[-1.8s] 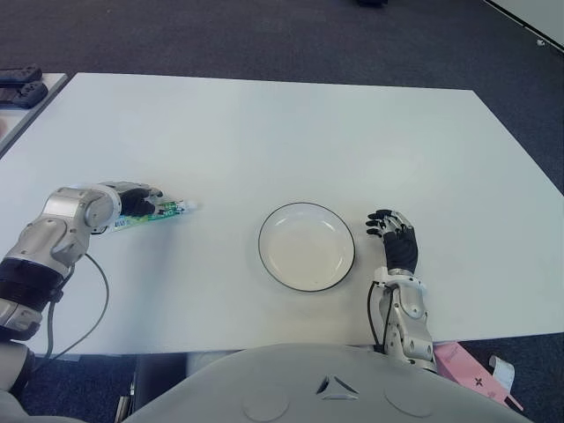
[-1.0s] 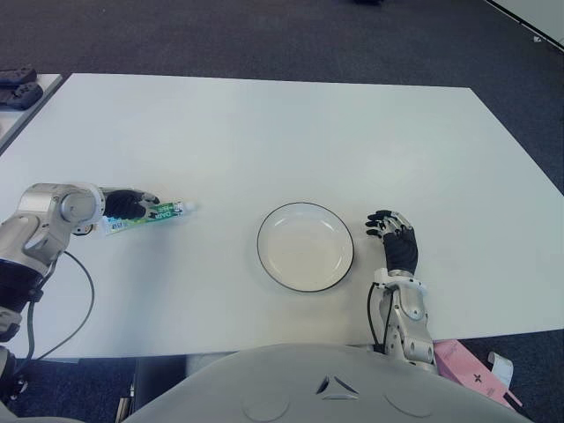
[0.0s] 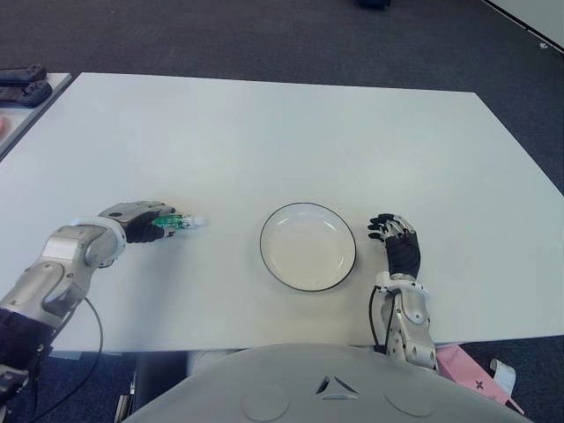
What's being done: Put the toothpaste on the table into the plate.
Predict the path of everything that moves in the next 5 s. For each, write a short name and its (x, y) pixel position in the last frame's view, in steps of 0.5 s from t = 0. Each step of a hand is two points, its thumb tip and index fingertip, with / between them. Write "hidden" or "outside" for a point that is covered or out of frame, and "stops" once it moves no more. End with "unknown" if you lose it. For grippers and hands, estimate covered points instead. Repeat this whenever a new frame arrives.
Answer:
green and white toothpaste tube: (158, 223) (164, 222) (170, 220) (173, 218) (171, 213) (163, 203) (161, 204) (161, 204) (159, 204) (157, 200) (158, 171)
left robot hand: (171, 233)/(175, 211) (190, 229)/(189, 207) (198, 222)/(197, 201) (203, 218)/(202, 197) (201, 215)/(202, 196) (191, 210)/(198, 197) (189, 211)/(197, 197) (189, 211)/(197, 197) (188, 211)/(196, 197) (185, 206)/(194, 191) (186, 180)/(197, 161)

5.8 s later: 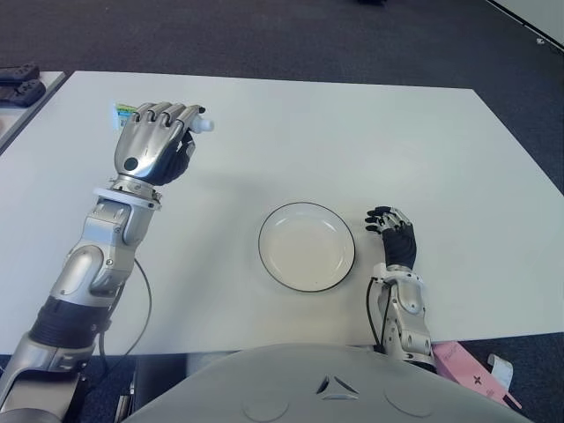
green and white toothpaste tube: (163, 121) (218, 135) (269, 166) (293, 184) (299, 199) (294, 217) (285, 238) (265, 273) (255, 302) (239, 314) (209, 324)
left robot hand: (190, 137)/(204, 109) (242, 153)/(258, 126) (287, 184)/(307, 162) (308, 203)/(330, 185) (313, 218)/(336, 202) (306, 235)/(329, 220) (306, 248)/(326, 228) (310, 267)/(326, 228) (310, 275)/(325, 219) (309, 275)/(324, 216) (307, 259)/(316, 200)

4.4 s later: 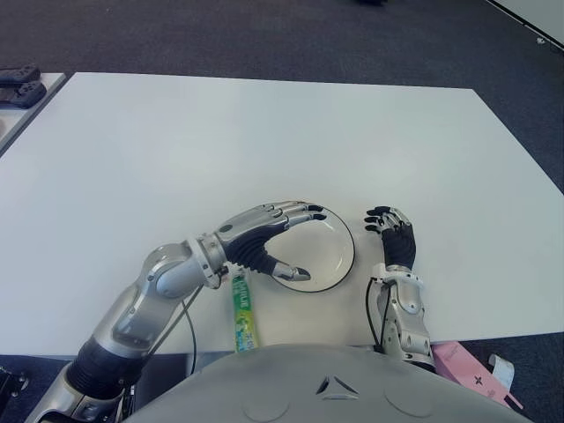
green and white toothpaste tube: (243, 313) (213, 323) (193, 333) (176, 336) (172, 336) hidden hidden hidden hidden hidden (168, 335)
left robot hand: (309, 277)/(325, 218) (307, 261)/(317, 202) (305, 239)/(307, 178) (296, 221)/(291, 162) (275, 201)/(259, 148) (258, 200)/(236, 157) (242, 203)/(217, 171) (231, 208)/(208, 184) (218, 203)/(200, 183) (195, 201)/(185, 185) (170, 200)/(161, 185)

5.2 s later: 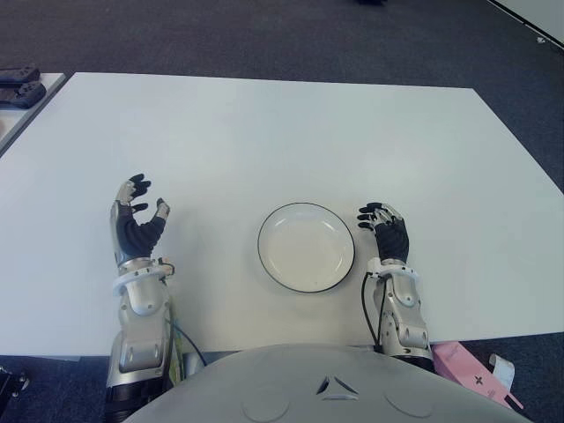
left robot hand: (160, 199)/(150, 183) (141, 198)/(117, 175) (130, 208)/(92, 179) (120, 219)/(86, 187) (92, 250)/(95, 220) (116, 262)/(134, 233) (126, 267)/(150, 240) (143, 281)/(168, 253) (171, 304)/(196, 275) (188, 319)/(215, 289) (197, 324)/(225, 294)

